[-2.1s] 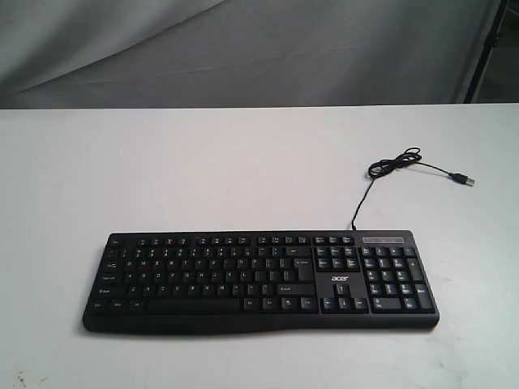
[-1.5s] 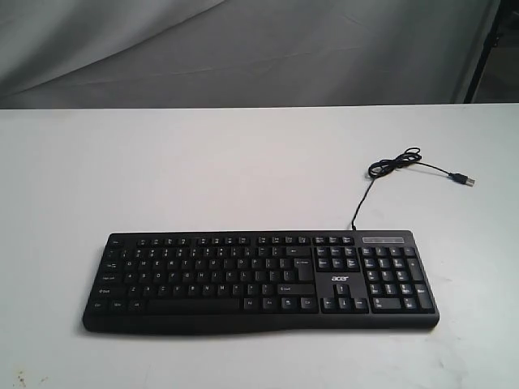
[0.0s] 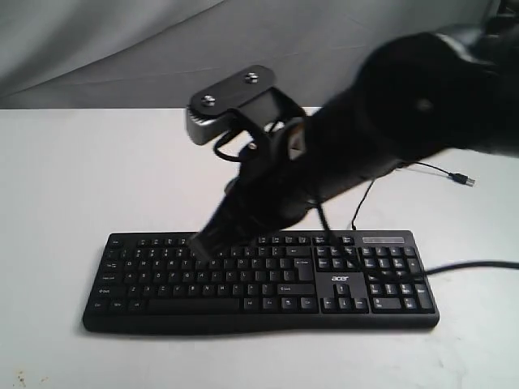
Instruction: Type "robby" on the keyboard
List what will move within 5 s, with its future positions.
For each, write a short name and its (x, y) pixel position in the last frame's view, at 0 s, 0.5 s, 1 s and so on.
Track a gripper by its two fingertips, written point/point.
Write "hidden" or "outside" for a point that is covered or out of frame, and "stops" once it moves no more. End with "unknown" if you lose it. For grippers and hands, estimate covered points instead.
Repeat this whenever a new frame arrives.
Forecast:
robot's right gripper: (233, 218)/(233, 218) (160, 217)/(160, 217) (158, 250)/(158, 250) (160, 251)/(160, 251) (164, 253)/(164, 253) (167, 255)/(167, 255) (168, 257)/(168, 257) (173, 229)/(173, 229) (232, 240)/(232, 240) (234, 252)/(234, 252) (236, 254)/(236, 254)

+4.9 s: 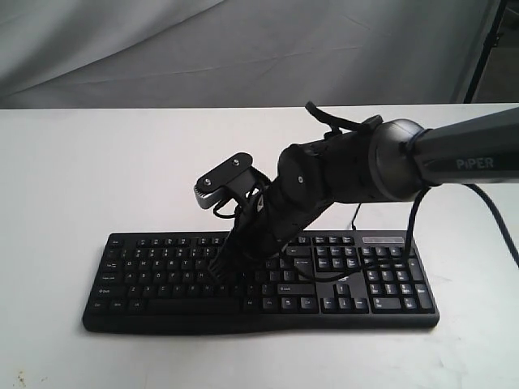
robot's right gripper: (236, 253)/(236, 253) (240, 255)/(240, 255) (191, 253)/(191, 253) (184, 274)/(184, 274) (182, 278)/(182, 278) (185, 282)/(185, 282) (188, 284)/(188, 284) (188, 280)/(188, 280) (184, 272)/(184, 272) (173, 237)/(173, 237) (198, 242)/(198, 242)

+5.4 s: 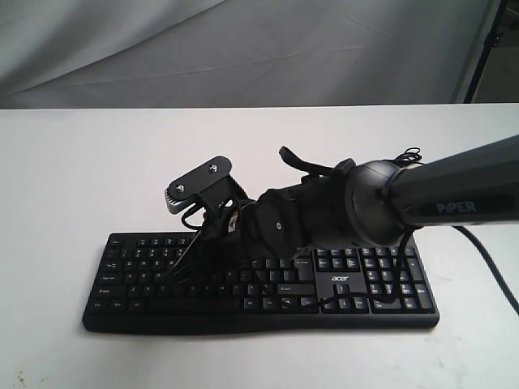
robot's right gripper: (198, 246)/(198, 246) (199, 252)/(199, 252) (200, 255)/(200, 255) (200, 256)/(200, 256) (201, 257)/(201, 257) (196, 228)/(196, 228) (344, 212)/(344, 212) (392, 210)/(392, 210) outside outside outside

